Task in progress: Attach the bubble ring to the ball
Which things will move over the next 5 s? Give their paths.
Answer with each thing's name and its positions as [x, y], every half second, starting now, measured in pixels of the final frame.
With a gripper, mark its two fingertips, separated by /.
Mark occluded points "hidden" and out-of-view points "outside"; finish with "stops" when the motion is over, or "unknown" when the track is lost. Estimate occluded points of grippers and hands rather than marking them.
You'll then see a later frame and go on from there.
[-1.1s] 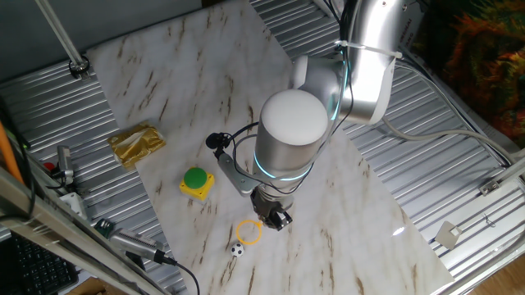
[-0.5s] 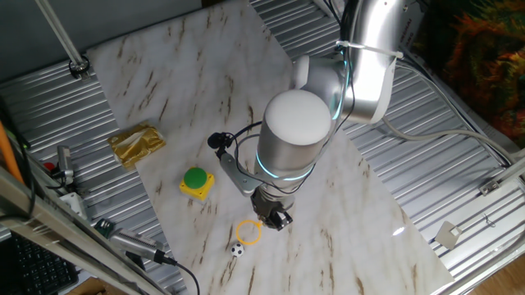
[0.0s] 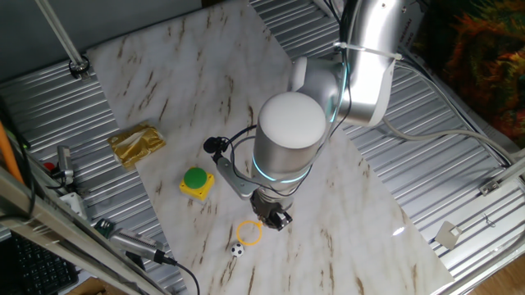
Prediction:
orange bubble ring wand: [254, 229] [253, 230] [252, 233] [249, 236] [247, 238] [246, 241] [245, 242] [243, 244] stops
gripper: [266, 221]/[263, 218] [266, 221]/[264, 218] [264, 227]/[262, 224] [262, 230]/[259, 227] [258, 231]/[255, 228] [256, 233]/[254, 230] [256, 236]/[254, 233] [255, 237]/[252, 234] stops

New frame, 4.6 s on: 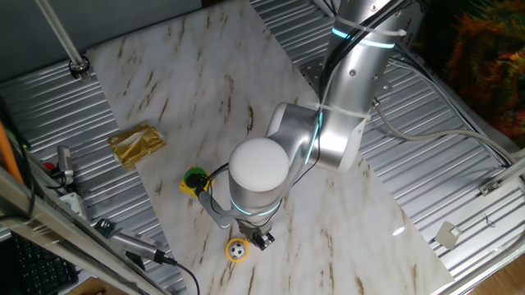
gripper: [253, 239]/[250, 236] [253, 240]/[250, 237] [253, 240]/[250, 237] [252, 240]/[250, 237] [252, 241]/[250, 238] [252, 241]/[250, 238] [252, 241]/[250, 238] [253, 241]/[249, 238] [254, 243]/[249, 237] [259, 225]/[254, 219] [266, 201]/[261, 196]

